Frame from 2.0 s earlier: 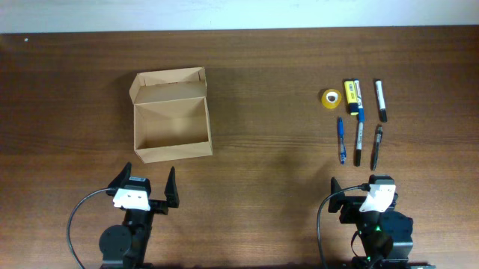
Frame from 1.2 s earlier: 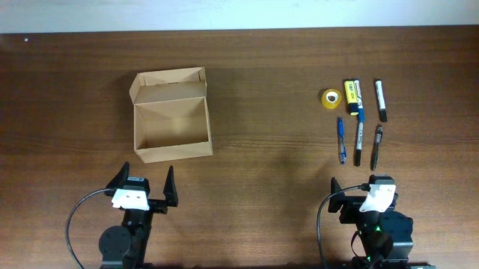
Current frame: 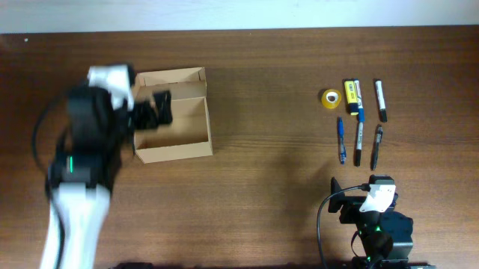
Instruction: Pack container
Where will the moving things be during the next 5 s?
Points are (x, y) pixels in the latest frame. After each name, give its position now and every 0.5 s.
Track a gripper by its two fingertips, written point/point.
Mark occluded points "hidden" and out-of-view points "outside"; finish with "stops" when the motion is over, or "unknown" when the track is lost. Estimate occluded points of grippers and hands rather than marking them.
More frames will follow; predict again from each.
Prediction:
open cardboard box: (171, 115) (171, 115) (171, 115) (171, 115) (167, 116) (173, 95) (209, 88) (239, 105) (237, 111) stops
robot's left gripper: (128, 95)/(168, 90) (171, 83)/(204, 77) (183, 104)/(221, 96) (185, 111)/(214, 104) (201, 129)/(206, 129) (212, 112)/(212, 112) (251, 103)/(251, 103) (284, 123)/(284, 123) (271, 123)/(274, 122) (247, 116)/(282, 114) (229, 82)/(270, 80)

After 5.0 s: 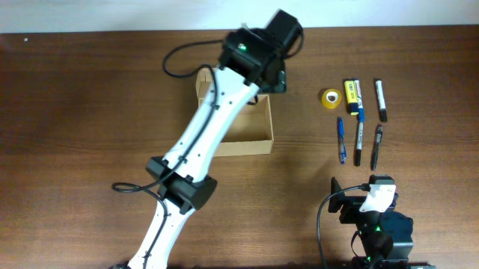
yellow tape roll: (331, 99) (331, 99) (331, 99) (331, 99) (331, 99) (331, 99) (331, 99) (333, 103) (333, 113) (331, 116) (328, 116)
robot's left gripper: (229, 82)/(270, 80) (117, 48)/(161, 32) (79, 55)/(124, 36) stops
robot's right gripper: (334, 179)/(372, 179) (334, 179)/(372, 179) (346, 160)/(387, 162) (333, 96)/(367, 99) (320, 94)/(354, 96) (314, 85)/(347, 87) (304, 94)/(335, 96) (301, 101)/(331, 102) (303, 112)/(332, 115) (312, 116)/(325, 117) (319, 117)/(320, 117)

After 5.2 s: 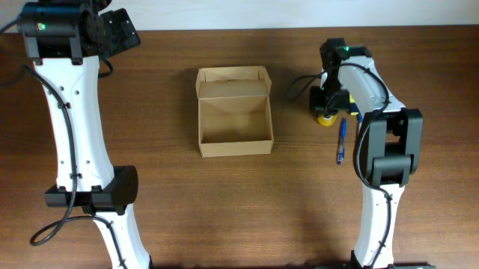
yellow tape roll: (326, 116) hidden hidden hidden hidden (232, 135) stops
robot's right gripper: (320, 115)/(321, 116) (320, 53)/(320, 53) (228, 88)/(229, 88) (226, 126)/(226, 126) (230, 141)/(234, 134) (243, 90)/(262, 75) (348, 55)/(372, 56) (339, 89)/(359, 92) (337, 90)/(356, 93) (339, 94)/(358, 97) (339, 95)/(359, 98)

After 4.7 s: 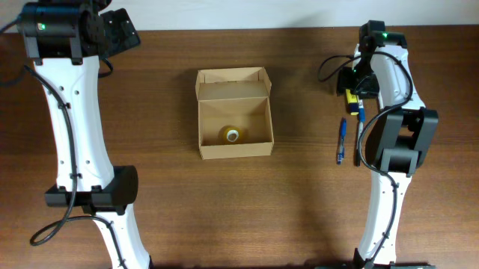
yellow highlighter: (351, 97) (351, 97) (348, 97) (346, 97) (329, 72) (276, 59) (235, 108) (237, 135) (241, 143) hidden hidden
robot's right gripper: (339, 94)/(359, 97) (339, 95)/(358, 98) (338, 99)/(351, 101) (345, 102)/(347, 102) (340, 73)/(342, 73) (271, 69)/(273, 68) (237, 115)/(237, 114) (243, 143)/(244, 139) (240, 111)/(251, 90) (377, 48)/(402, 46) (355, 99)/(372, 102)

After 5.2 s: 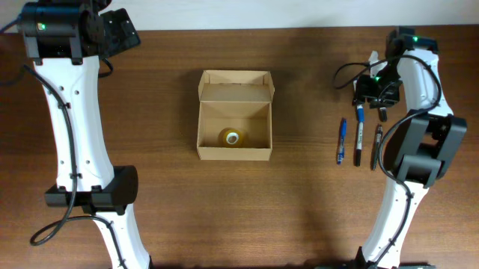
white marker with blue cap: (358, 100) (358, 100) (356, 101) (350, 93) (328, 51) (296, 75) (261, 116) (241, 143) (244, 148) stops
robot's right gripper: (353, 104)/(368, 106) (348, 100)/(364, 99) (347, 105)/(362, 104) (352, 107)/(353, 107) (332, 61)/(332, 61) (251, 85)/(251, 85) (238, 134)/(239, 134) (243, 149)/(247, 136) (285, 58)/(309, 42) (384, 81)/(407, 84) (378, 113)/(397, 117)

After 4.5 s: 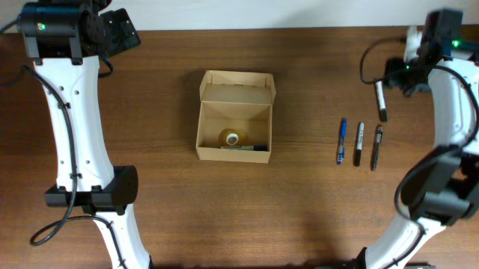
white marker with black cap: (381, 100) (381, 100) (381, 100) (381, 100) (379, 101) (373, 104) (342, 26) (244, 86) (239, 124) (241, 127) (242, 122)
robot's right gripper: (384, 81)/(407, 84) (378, 113)/(397, 117) (380, 106)/(398, 108) (370, 100)/(388, 100) (368, 109)/(382, 109) (371, 112)/(371, 112) (337, 39)/(337, 39) (245, 94)/(246, 93) (245, 132)/(245, 132) (243, 140)/(252, 123) (313, 64)/(338, 48)

